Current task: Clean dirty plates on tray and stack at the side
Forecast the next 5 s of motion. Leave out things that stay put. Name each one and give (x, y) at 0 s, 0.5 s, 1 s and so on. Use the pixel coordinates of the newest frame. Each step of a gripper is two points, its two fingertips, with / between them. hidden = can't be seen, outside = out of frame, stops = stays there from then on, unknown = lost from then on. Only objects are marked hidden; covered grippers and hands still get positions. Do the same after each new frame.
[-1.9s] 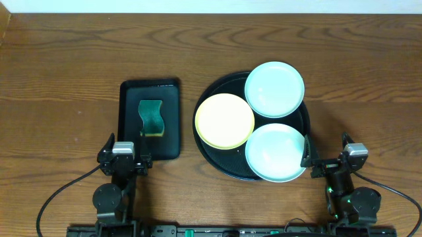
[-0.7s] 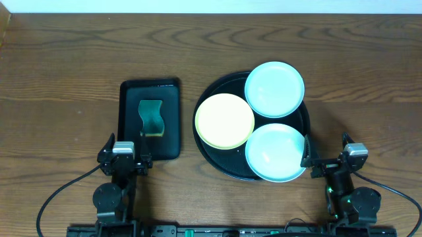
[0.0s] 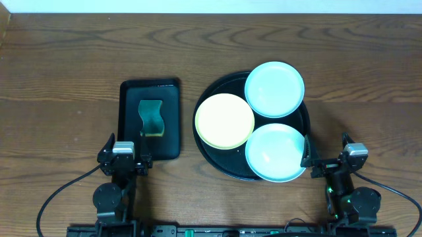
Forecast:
robot's left gripper: (119, 134)/(147, 136) (119, 134)/(147, 136) (119, 134)/(147, 136) (119, 134)/(147, 136) (118, 133)/(146, 133) (112, 113)/(141, 112) (113, 104)/(142, 102) (114, 105)/(143, 102) (117, 107)/(145, 104) stops
robot's right gripper: (308, 136)/(341, 134) (308, 136)/(341, 134) (308, 136)/(341, 134) (307, 136)/(340, 134) (307, 134)/(340, 132) (309, 115)/(343, 114) (304, 104)/(336, 105) (296, 97)/(321, 97) (258, 105)/(275, 106) (248, 120)/(254, 120) (250, 118)/(257, 119)

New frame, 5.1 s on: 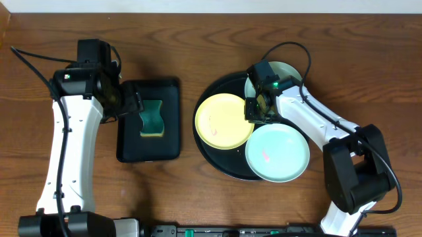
green and yellow sponge: (152, 118) (152, 118) (152, 118) (152, 118) (152, 118) (152, 115) (147, 108) (143, 101) (163, 104) (190, 109) (203, 115)
robot's left gripper: (116, 109)/(142, 103) (116, 109)/(142, 103) (118, 108)/(144, 102) (139, 112)/(155, 108) (149, 118)/(162, 115) (156, 116)/(158, 116) (149, 101)/(150, 101) (144, 96)/(145, 96) (151, 95)/(153, 95) (193, 108)/(194, 108) (209, 111)/(210, 111)

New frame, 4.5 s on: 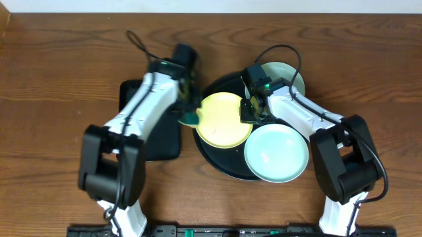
green and yellow sponge: (190, 109) (203, 115) (217, 120) (215, 120) (208, 118) (206, 116) (201, 101) (184, 75) (175, 76) (167, 76) (167, 76)
yellow plate: (224, 120) (224, 120) (224, 120) (221, 119) (219, 117) (218, 117) (216, 117) (216, 115) (222, 109) (229, 102) (234, 86)
mint green plate: (276, 153) (276, 153) (276, 153) (272, 154) (266, 155) stops
mint green plate: (275, 90) (275, 90) (275, 90) (274, 91) (273, 93) (273, 93) (271, 92) (267, 91) stops
round black tray: (251, 125) (251, 125) (251, 125) (249, 125) (245, 125) (245, 125) (243, 125) stops
robot's left gripper: (193, 108)/(194, 108) (209, 111)/(210, 111) (217, 119)/(219, 119) (227, 127)/(228, 127) (211, 122)/(213, 121) (202, 116)/(204, 116) (215, 113)/(217, 113) (180, 71)/(181, 71) (172, 74)/(174, 74) (169, 75)/(171, 74) (169, 74)/(170, 74)
robot's right gripper: (251, 119)/(251, 119) (251, 119)/(251, 119) (251, 118)/(251, 118) (251, 118)/(251, 118) (247, 118)/(247, 118) (246, 118)/(246, 118) (243, 118)/(243, 118) (239, 120)/(239, 120) (253, 106)/(253, 106) (258, 97)/(258, 97) (257, 91)/(257, 91)

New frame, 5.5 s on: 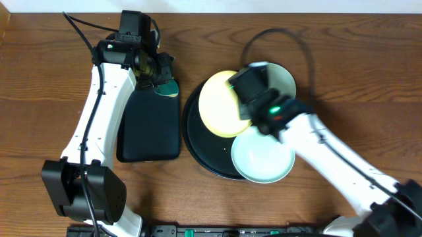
green and yellow sponge: (166, 76) (165, 77) (164, 77) (164, 77) (165, 79) (165, 80) (165, 80) (165, 80) (166, 82) (169, 91) (186, 118)
yellow plate: (229, 104) (306, 96) (337, 102) (337, 116) stops
mint green plate: (263, 154) (263, 154) (263, 154) (263, 154) (263, 154) (263, 154) (263, 155) (247, 145) (230, 145) (227, 143) (222, 136)
robot's left gripper: (168, 75)/(170, 74) (165, 75)/(167, 75) (165, 75)/(167, 75) (165, 75)/(167, 75) (166, 77)/(168, 77) (166, 78)/(168, 77) (166, 78)/(168, 77) (166, 78)/(168, 77) (167, 78)/(169, 78) (166, 85)/(168, 85) (192, 116)/(193, 116)
robot's right gripper: (256, 97)/(256, 97) (343, 95)/(343, 95) (367, 123)/(367, 123) (363, 130)/(366, 132) (350, 114)/(365, 125) (295, 141)/(310, 144) (291, 156)/(297, 157) (281, 143)/(281, 143) (259, 147)/(259, 147) (250, 139)/(257, 141) (251, 139)/(251, 139)

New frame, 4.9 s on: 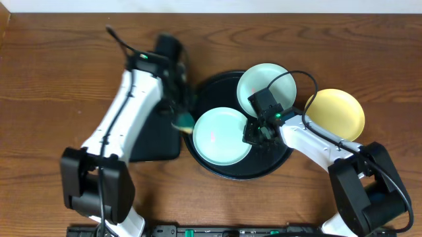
green and yellow sponge: (183, 115) (199, 127) (212, 137) (220, 134) (217, 138) (210, 134) (216, 135) (222, 139) (222, 138) (222, 138) (218, 127)
robot's left gripper: (183, 105)/(185, 105) (207, 130)/(208, 131) (214, 140)/(215, 140) (224, 130)/(225, 130) (207, 137)/(209, 137) (220, 128)/(222, 128) (214, 142)/(216, 142) (221, 123)/(223, 123) (210, 120)/(212, 120) (227, 139)/(228, 140) (218, 123)/(220, 123)

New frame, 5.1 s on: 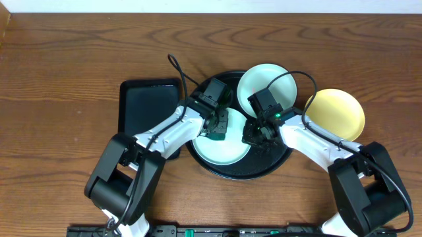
green and yellow sponge: (217, 126) (226, 137) (227, 136) (229, 135) (224, 130) (207, 130) (193, 107) (182, 104) stops
mint green plate: (222, 136) (222, 136) (221, 136) (221, 136) (221, 136) (221, 136) (221, 136) (228, 137) (251, 128) (259, 119) (262, 107)
robot's left gripper: (218, 125)/(220, 125) (231, 140)/(232, 140) (222, 130)/(223, 130) (221, 146)/(223, 146) (226, 131)/(227, 132) (209, 132)/(210, 133) (197, 105)/(198, 105) (183, 100)/(184, 100) stops
robot's right gripper: (250, 140)/(250, 140) (251, 140)/(251, 140) (250, 140)/(250, 140) (250, 140)/(250, 140) (250, 140)/(250, 140) (250, 140)/(250, 140) (250, 140)/(250, 140) (255, 139)/(255, 139) (284, 130)/(284, 130) (287, 117)/(287, 117) (288, 107)/(288, 107)

